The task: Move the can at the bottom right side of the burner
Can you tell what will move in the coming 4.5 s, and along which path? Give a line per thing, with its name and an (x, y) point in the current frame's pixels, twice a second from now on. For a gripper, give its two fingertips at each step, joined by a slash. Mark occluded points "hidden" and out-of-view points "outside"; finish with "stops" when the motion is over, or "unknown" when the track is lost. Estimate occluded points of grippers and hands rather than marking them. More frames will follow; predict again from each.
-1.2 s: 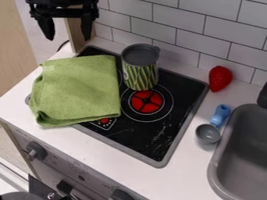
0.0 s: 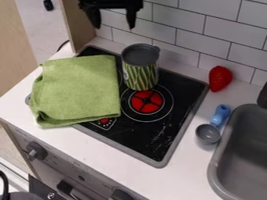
green patterned can: (140, 67) (140, 67) (140, 67) (141, 72) (141, 81) (142, 90) (143, 102) (143, 117) stops
black robot gripper: (97, 28)/(131, 29) (103, 33)/(135, 32) (109, 39)/(139, 37) (114, 48)/(144, 44) (117, 60)/(150, 54) (121, 72)/(155, 65) (123, 86)/(159, 77) (122, 95)/(158, 86) (111, 75)/(148, 68) (94, 58)/(131, 57)

